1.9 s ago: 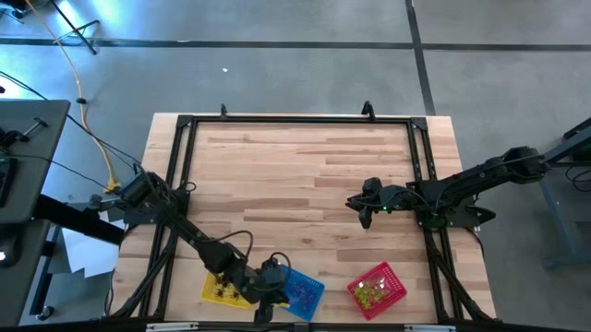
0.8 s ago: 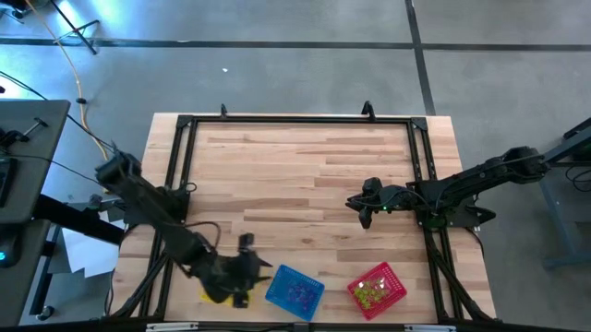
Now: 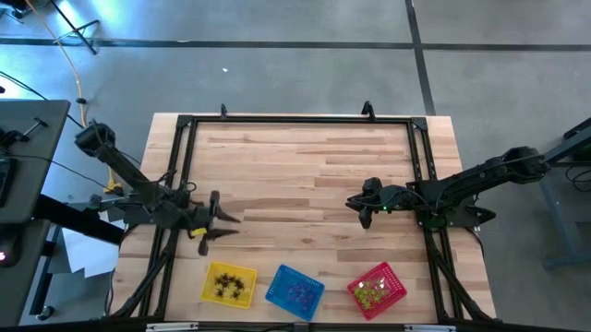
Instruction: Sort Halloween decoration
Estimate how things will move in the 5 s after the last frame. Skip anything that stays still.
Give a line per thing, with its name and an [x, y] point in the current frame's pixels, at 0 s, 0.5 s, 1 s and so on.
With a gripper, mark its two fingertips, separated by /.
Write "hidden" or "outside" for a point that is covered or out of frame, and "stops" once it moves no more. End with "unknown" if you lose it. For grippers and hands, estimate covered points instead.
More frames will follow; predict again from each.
robot's left gripper: [241, 222]/[239, 230] [243, 223]/[241, 231] [236, 217]/[234, 225] [235, 206]/[234, 214] [236, 185]/[237, 191] [236, 194]/[236, 198] [236, 187]/[236, 192] stops

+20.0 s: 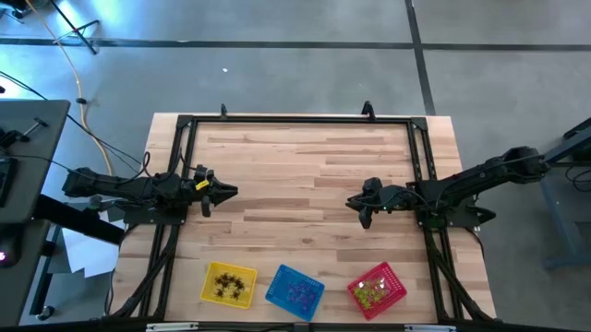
robot's right gripper: [345, 205]/[347, 201] [345, 199]/[347, 195] [345, 202]/[347, 198] [345, 202]/[347, 199] [345, 203]/[347, 199] [345, 203]/[347, 199] [345, 203]/[347, 199] [346, 205]/[348, 202] [357, 216]/[360, 214] [358, 219]/[361, 216] [356, 203]/[359, 201]

